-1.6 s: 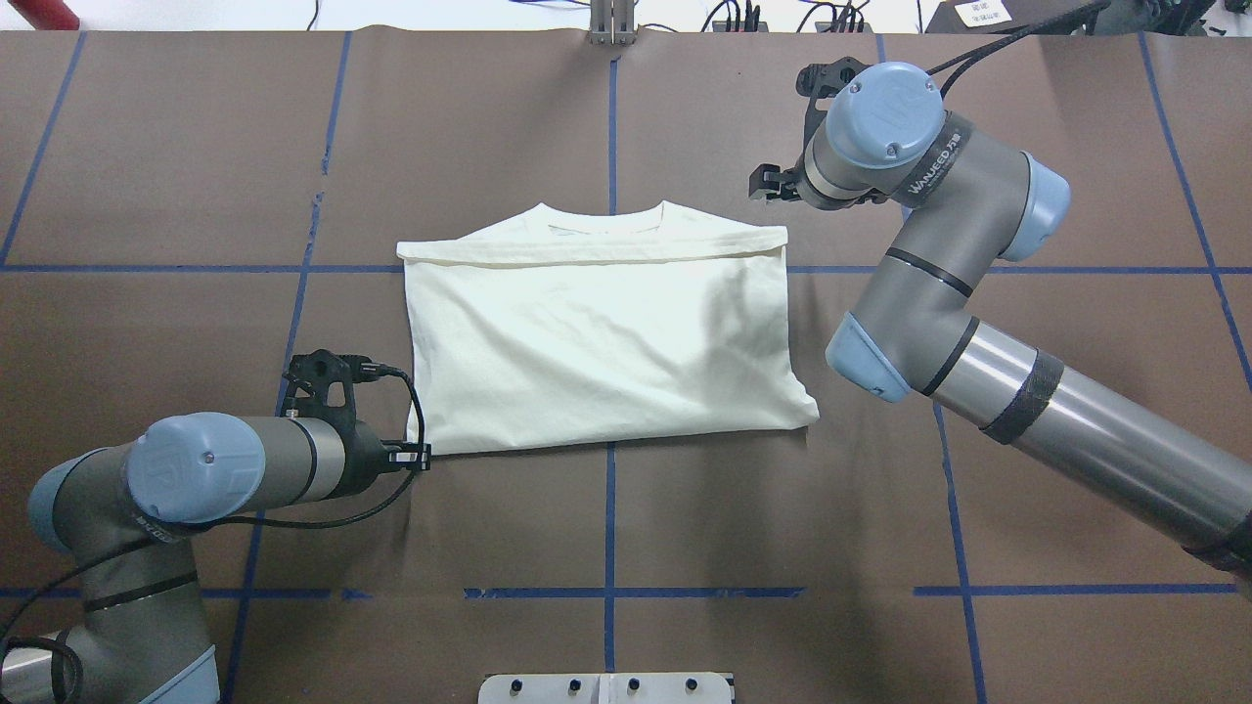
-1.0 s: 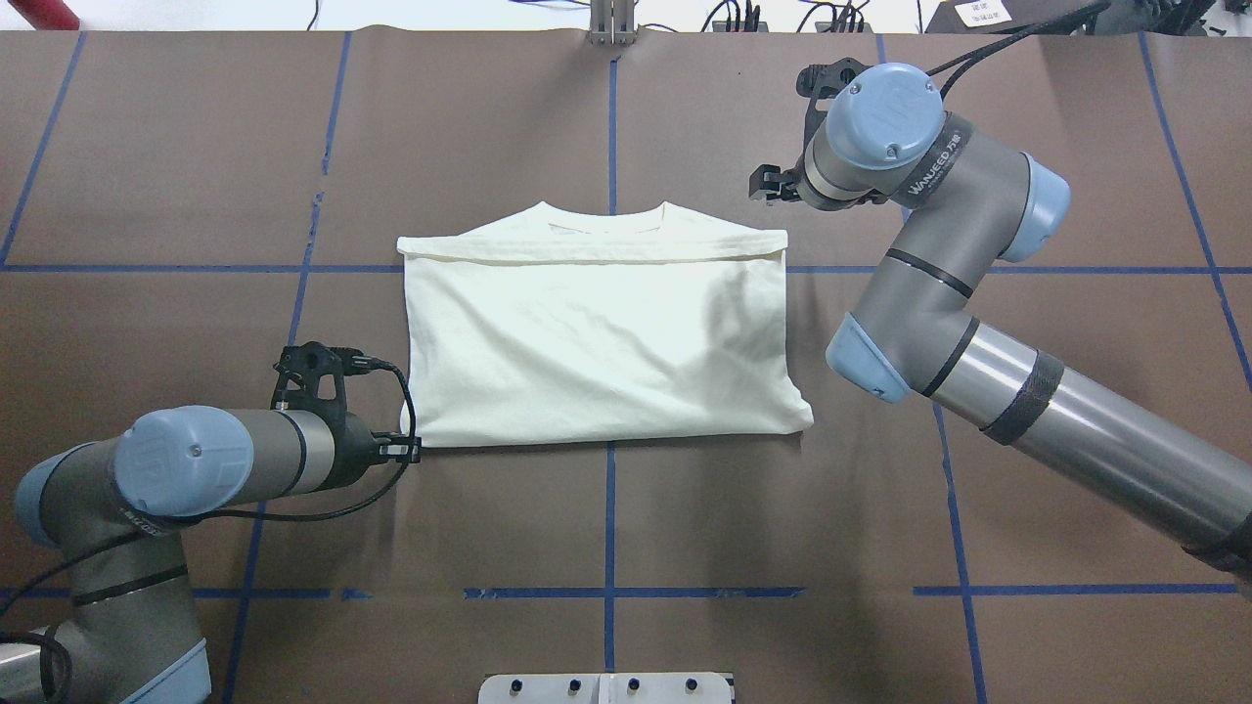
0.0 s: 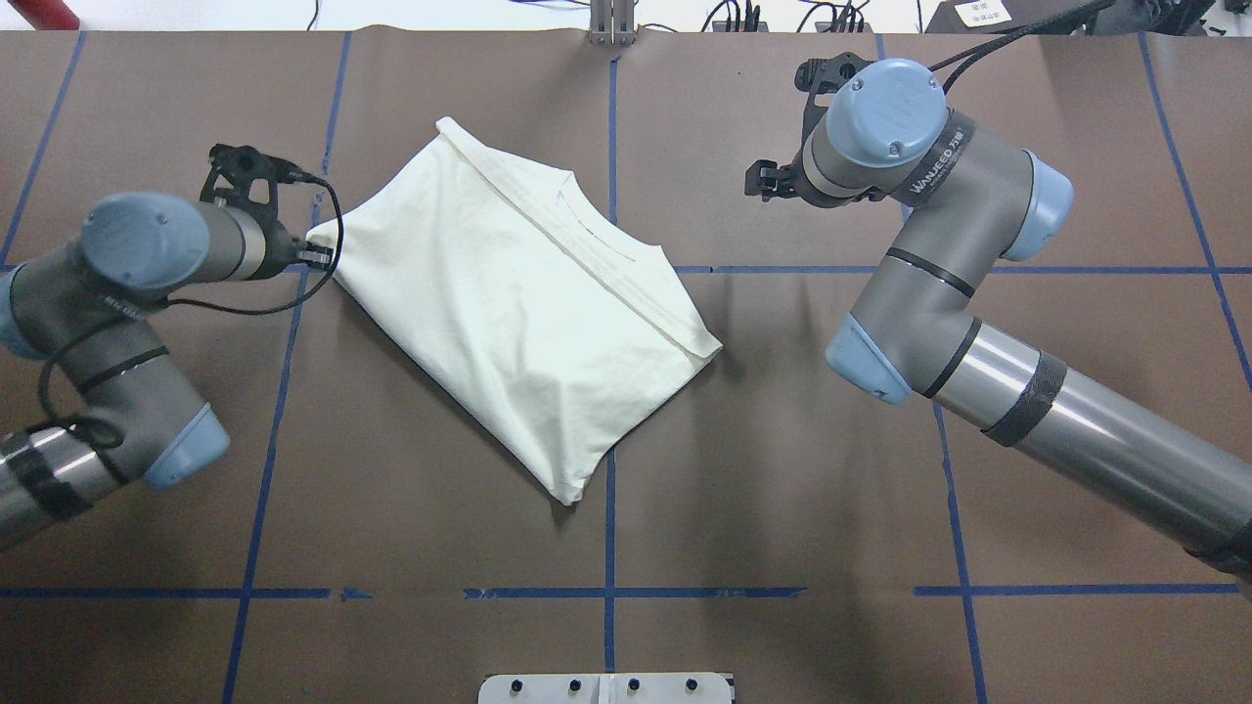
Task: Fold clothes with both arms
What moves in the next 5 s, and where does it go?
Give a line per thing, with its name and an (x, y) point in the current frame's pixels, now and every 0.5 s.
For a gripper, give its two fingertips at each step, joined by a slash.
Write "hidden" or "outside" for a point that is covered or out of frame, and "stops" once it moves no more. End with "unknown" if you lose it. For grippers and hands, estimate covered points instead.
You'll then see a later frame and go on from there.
cream T-shirt: (518, 303) (506, 280) (493, 257) (489, 250) (489, 250) (489, 250) (489, 250) (503, 257) (533, 271) (564, 286) (584, 297)
robot's left gripper: (311, 220)/(313, 221) (358, 136)/(359, 137) (343, 93)/(358, 97) (293, 93)/(355, 112) (287, 109)/(346, 129) stops
robot's right gripper: (767, 194)/(839, 197) (765, 192)/(837, 196) (748, 188)/(820, 192) (677, 207)/(744, 225) (615, 247)/(659, 261) (612, 263)/(653, 275) (613, 276)/(651, 286) (611, 282)/(643, 290) (617, 284)/(620, 285) (665, 307)/(667, 308) (724, 356)/(727, 357)

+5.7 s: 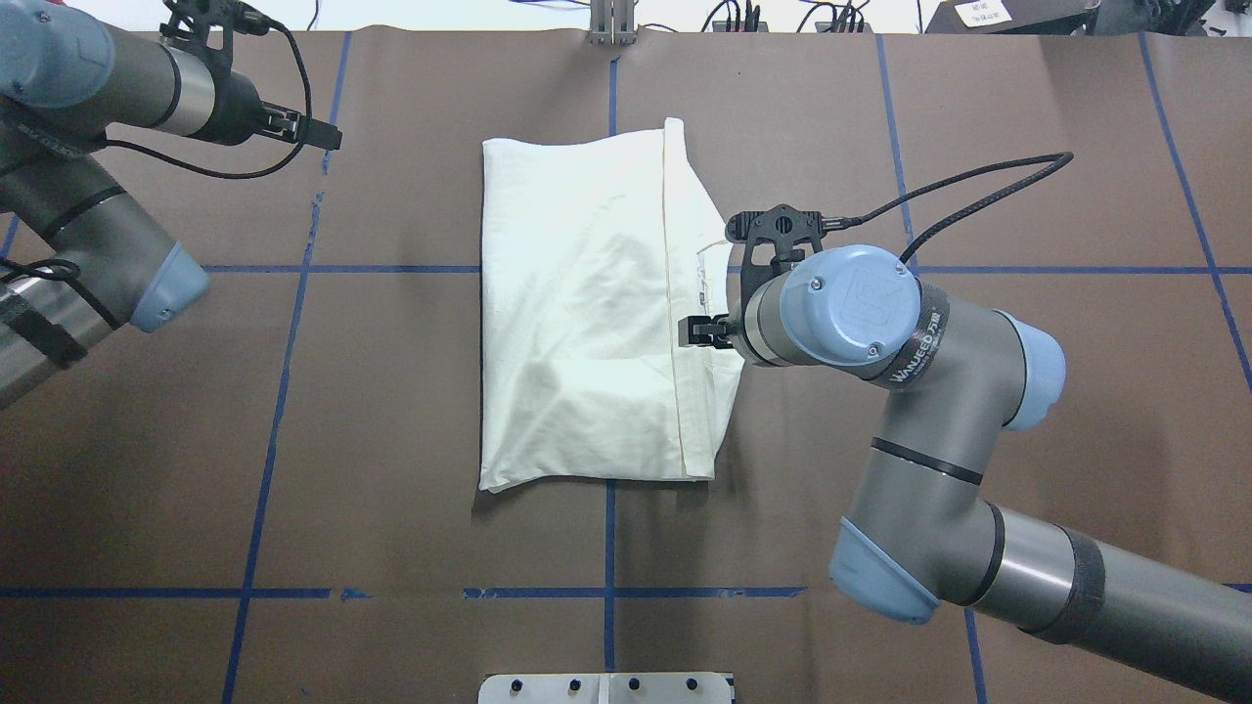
robot's left gripper: (275, 123)/(337, 142) (219, 167)/(283, 188) (173, 204)/(238, 226) (170, 207)/(235, 229) (170, 207)/(235, 229) (172, 206)/(236, 228) (172, 205)/(236, 227) (173, 206)/(237, 227) (174, 206)/(238, 227) (210, 221)/(275, 230) (332, 339)/(393, 319)
robot's right gripper: (702, 338)/(766, 336) (668, 336)/(746, 328) (664, 406)/(727, 379) (674, 466)/(714, 439) (678, 478)/(712, 455) (692, 468)/(698, 464) (700, 453)/(701, 453) (756, 460)/(756, 460) (732, 471)/(769, 462) (694, 390)/(776, 386) (685, 347)/(761, 379)

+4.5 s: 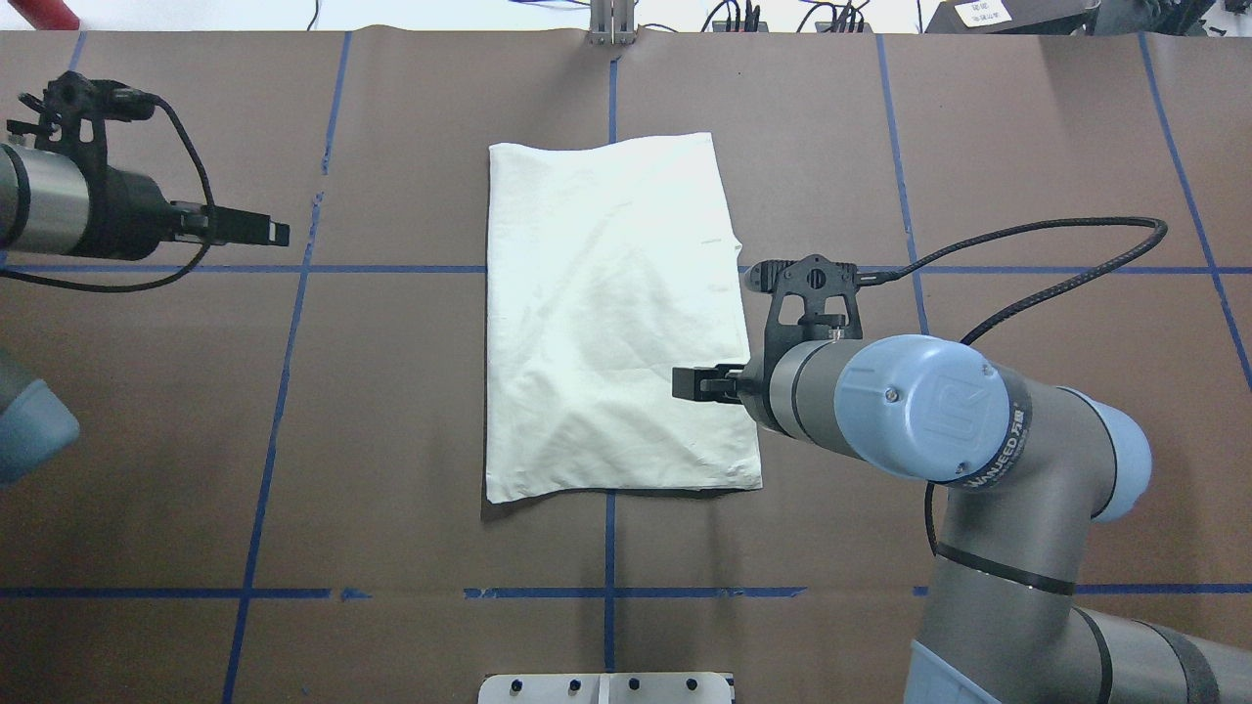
robot's left gripper: (220, 229)/(285, 236) (344, 352)/(404, 330) (438, 454)/(482, 427) (482, 478)/(524, 450) (480, 484)/(522, 457) (488, 487)/(520, 467) (500, 487)/(518, 476) (510, 475)/(511, 474) (510, 466)/(512, 465) stops
robot's right gripper: (692, 384)/(774, 383) (686, 346)/(761, 379) (689, 340)/(761, 379) (690, 336)/(762, 376) (690, 336)/(762, 376) (692, 337)/(763, 377) (693, 338)/(765, 378) (695, 364)/(760, 409) (700, 440)/(749, 487) (701, 446)/(741, 486) (695, 435)/(733, 475)

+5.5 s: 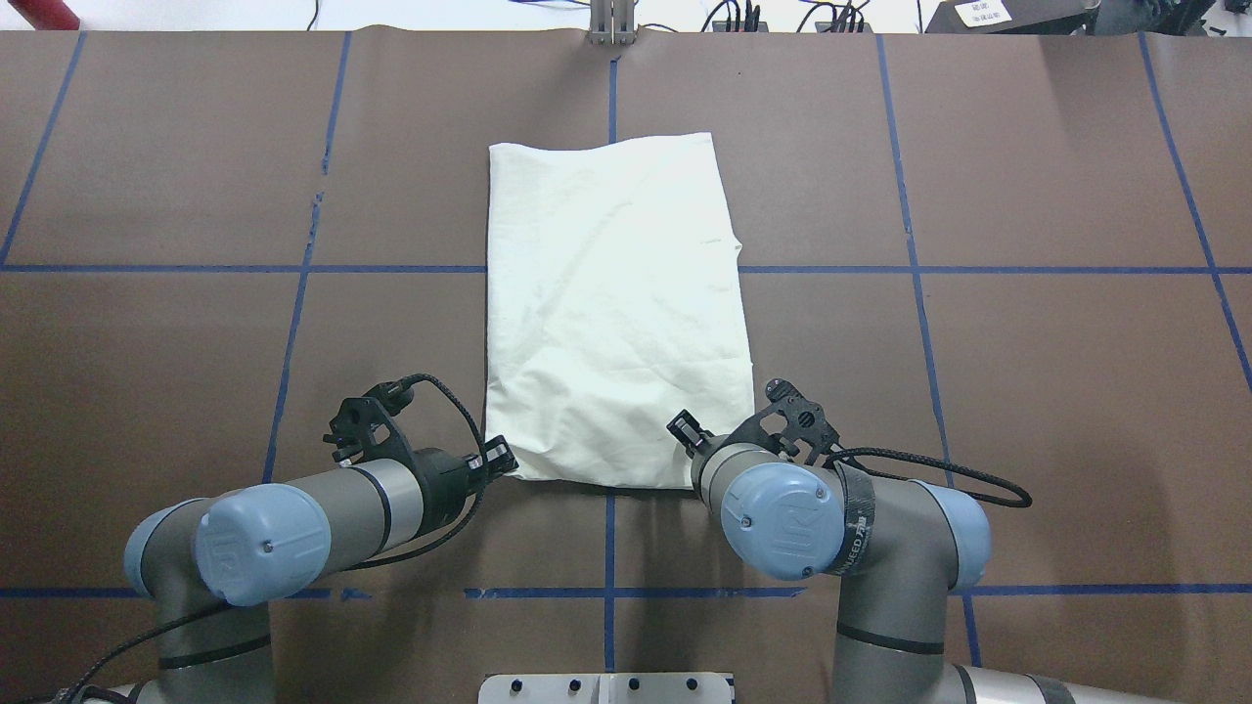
cream T-shirt: (616, 317) (616, 317) (616, 318) (616, 320) (615, 360) (614, 377) (615, 361) (618, 352) (622, 342) (626, 329) (630, 316)
robot's left gripper: (511, 461)/(512, 459) (512, 461)/(513, 460) (513, 460)/(514, 459) (512, 456)/(514, 455) (480, 473)/(482, 471) (491, 432)/(494, 431) (498, 349)/(500, 348) (511, 288)/(514, 287) (521, 279)/(522, 279) stops
robot's right gripper: (688, 434)/(722, 469) (688, 434)/(717, 465) (698, 445)/(700, 447) (690, 434)/(691, 435) (713, 461)/(714, 463) (720, 450)/(721, 451) (711, 389)/(712, 390) (700, 340)/(701, 341) (687, 310)/(688, 311) (701, 288)/(701, 289) (692, 267)/(693, 268)

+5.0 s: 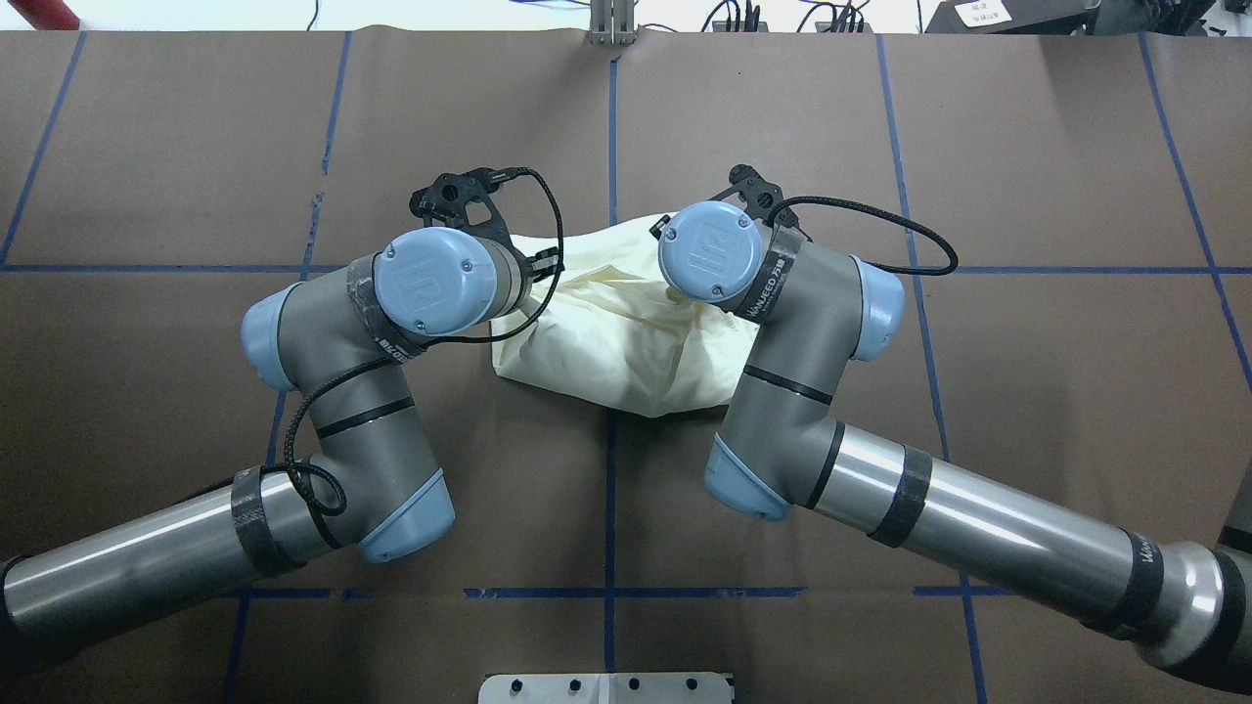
cream T-shirt: (630, 317) (631, 310) (634, 303) (634, 303) (634, 303) (634, 303) (634, 303) (634, 303) (632, 295) stops
robot's left gripper: (521, 278)/(523, 277) (523, 278)/(525, 278) (504, 274)/(538, 266) (455, 254)/(523, 246) (448, 252)/(515, 246) (447, 253)/(514, 246) (448, 252)/(515, 246) (448, 252)/(516, 245) (448, 252)/(515, 244) (447, 254)/(514, 246) (457, 261)/(524, 250)
robot's right gripper: (693, 268)/(694, 269) (691, 262)/(692, 263) (686, 235)/(706, 253) (654, 233)/(716, 268) (652, 255)/(715, 285) (666, 251)/(715, 280) (669, 259)/(703, 282) (681, 254)/(682, 255) (685, 222)/(686, 222) (693, 209)/(698, 213) (666, 150)/(720, 179)

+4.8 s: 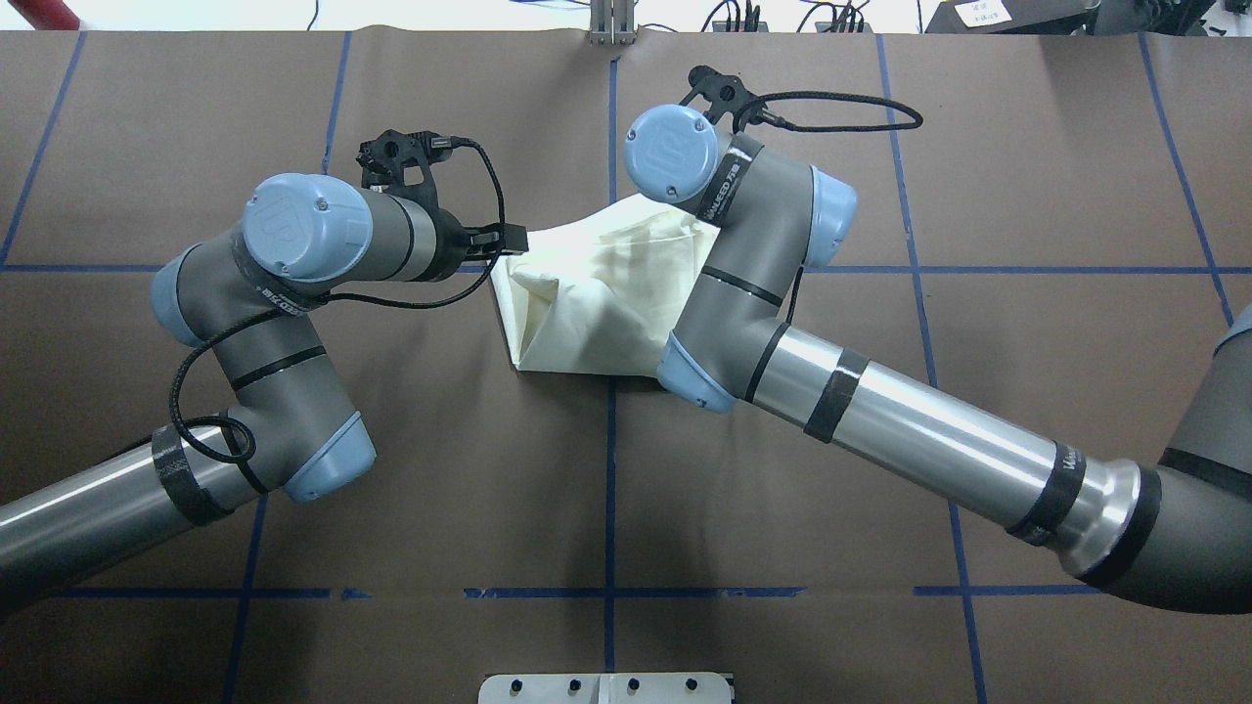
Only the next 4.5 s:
robot's left gripper: (450, 256)/(517, 247) (483, 287)/(550, 276) (516, 317)/(577, 309) (528, 324)/(586, 320) (527, 309)/(584, 306) (521, 296)/(577, 295) (531, 297)/(586, 321) (532, 306)/(586, 334) (554, 309)/(586, 325) (566, 314)/(568, 315)
robot's right gripper: (674, 170)/(712, 193) (667, 132)/(733, 159) (676, 134)/(744, 161) (681, 137)/(749, 163) (685, 139)/(752, 165) (688, 141)/(755, 167) stops

